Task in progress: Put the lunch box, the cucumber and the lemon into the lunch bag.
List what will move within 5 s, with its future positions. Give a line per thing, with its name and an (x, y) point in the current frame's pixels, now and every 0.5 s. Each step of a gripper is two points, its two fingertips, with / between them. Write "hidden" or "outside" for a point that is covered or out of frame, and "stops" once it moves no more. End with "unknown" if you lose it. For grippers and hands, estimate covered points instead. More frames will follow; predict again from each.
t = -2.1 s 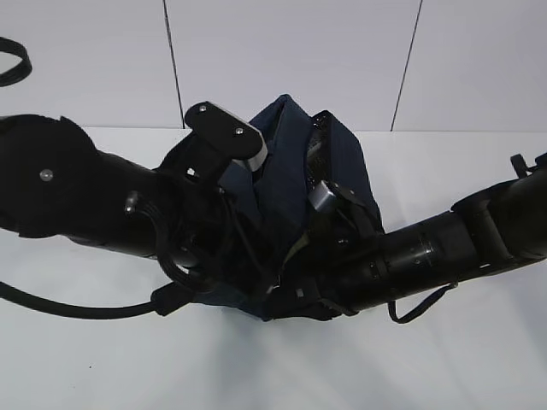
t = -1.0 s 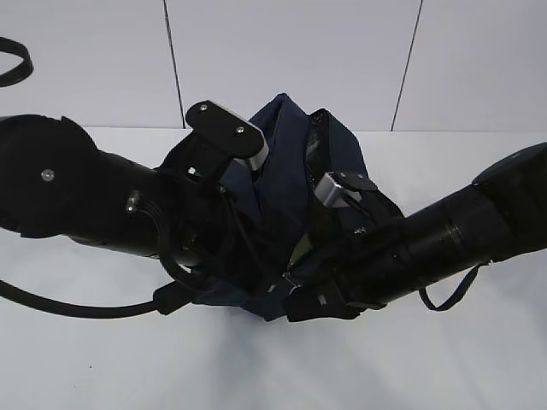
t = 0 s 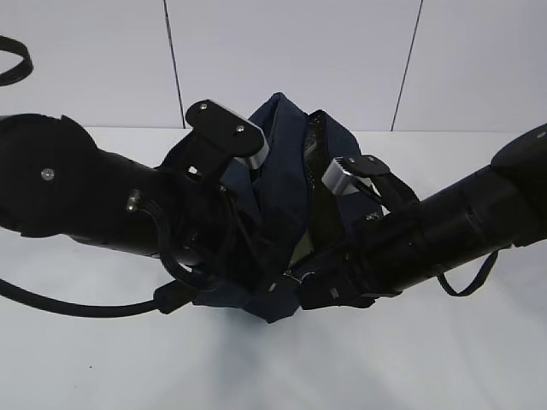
navy blue lunch bag: (270, 209) (268, 209) (265, 209) (263, 209) (261, 210) (258, 210) (256, 209) (253, 209) (250, 209) (248, 210) (246, 212)
robot's left gripper: (275, 252)/(275, 252) (275, 254)/(276, 254) (276, 250)/(277, 250) (277, 251)/(278, 251) (277, 256)/(278, 257) (266, 269)/(267, 270) (263, 265)/(264, 266) (263, 258)/(264, 258) (263, 256)/(264, 257) (263, 256)/(264, 257) (250, 268)/(251, 268)
robot's right gripper: (298, 306)/(298, 305) (295, 288)/(296, 287) (299, 281)/(299, 280) (306, 269)/(307, 268) (308, 255)/(309, 254) (302, 229)/(303, 228) (296, 195)/(297, 194) (292, 170)/(293, 169) (271, 134)/(272, 134) (253, 116)/(254, 116) (244, 92)/(245, 91)

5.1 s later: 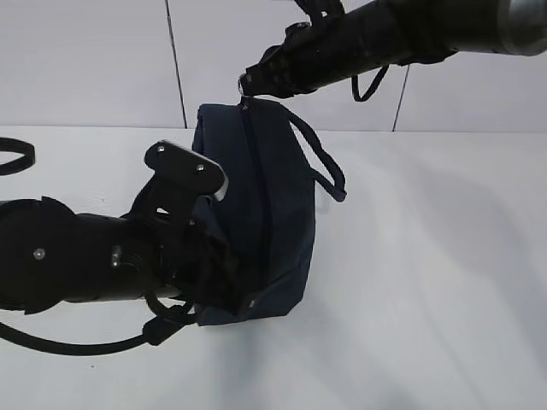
navy blue lunch bag: (245, 212) (249, 211) (260, 211) (262, 214) (227, 212) (205, 198) (204, 200) (205, 198) (211, 197) stops
robot's left gripper: (247, 269)/(248, 270) (246, 269)/(247, 270) (244, 267)/(245, 268) (220, 247)/(221, 247) (156, 205)/(157, 205) (131, 199)/(132, 199) (132, 202)/(133, 202) (134, 203)/(135, 203) (121, 187)/(152, 192) (143, 179)/(172, 195) (91, 165)/(119, 186)
robot's right gripper: (243, 91)/(244, 90) (240, 82)/(241, 82) (267, 93)/(268, 93) (301, 132)/(302, 131) (320, 168)/(321, 167) (305, 157)/(306, 156) (297, 168)/(297, 168) (286, 174)/(286, 174) (294, 140)/(295, 140) (286, 141)/(287, 141) (292, 147)/(293, 147)

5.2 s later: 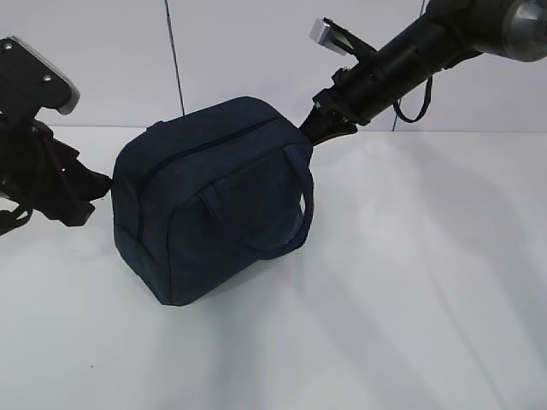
navy blue lunch bag: (210, 198) (210, 198) (209, 198) (209, 201) (194, 198) (178, 192) (176, 194) (175, 195) (174, 193) (172, 192) (176, 187)
robot's left gripper: (90, 163)/(116, 186) (170, 178)/(193, 209) (189, 203)/(210, 233) (194, 207)/(197, 212) (138, 187)/(139, 188) (112, 174)/(113, 175) (110, 173)/(111, 174) (110, 173)/(111, 174) (110, 175)/(110, 175) (110, 174)/(111, 175) (111, 169)/(112, 170)
robot's right gripper: (292, 147)/(293, 147) (289, 148)/(290, 148) (276, 148)/(277, 148) (281, 155)/(282, 155) (285, 155)/(286, 155) (286, 153)/(287, 152) (284, 168)/(285, 167) (282, 174)/(283, 174) (284, 170)/(285, 170) (283, 156)/(284, 156) (284, 119)/(285, 120)

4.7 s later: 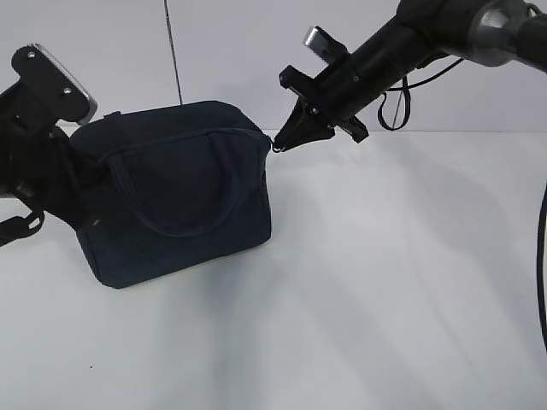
navy blue lunch bag: (172, 191) (179, 183) (180, 185) (178, 185) (175, 185) (175, 185) (175, 185) (174, 184) (173, 181) stops
robot's left gripper: (111, 173)/(111, 174) (114, 165)/(114, 166) (114, 164)/(115, 165) (114, 164)/(115, 164) (114, 163)/(115, 163) (115, 162)/(115, 163) (115, 162)/(115, 163) (115, 162)/(115, 163) (117, 152)/(117, 152) (117, 149)/(118, 150) (118, 144)/(119, 145)
robot's right gripper: (277, 150)/(278, 150) (294, 114)/(295, 115) (299, 131)/(300, 132) (291, 136)/(292, 137) (288, 129)/(289, 129) (287, 128)/(288, 129) (287, 128)/(287, 127) (283, 123)/(284, 124) (278, 115)/(279, 117) (278, 117)/(279, 119) (286, 142)/(286, 143)

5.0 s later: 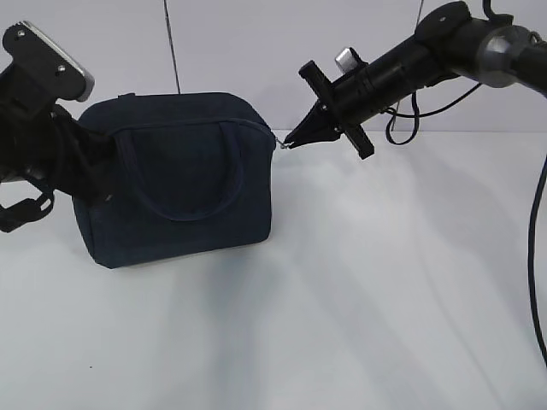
navy blue lunch bag: (174, 179) (192, 183) (206, 193) (213, 204) stops
robot's left gripper: (118, 144)/(119, 145) (138, 150)/(139, 151) (193, 178)/(194, 179) (153, 152)/(193, 173) (50, 116)/(90, 131) outside outside outside outside outside outside
robot's right gripper: (285, 144)/(286, 145) (283, 149)/(284, 150) (283, 143)/(284, 144) (266, 83)/(289, 99) (307, 33)/(336, 39) (324, 22)/(354, 21) (356, 40)/(387, 31) (443, 68)/(482, 52) (543, 194)/outside outside outside

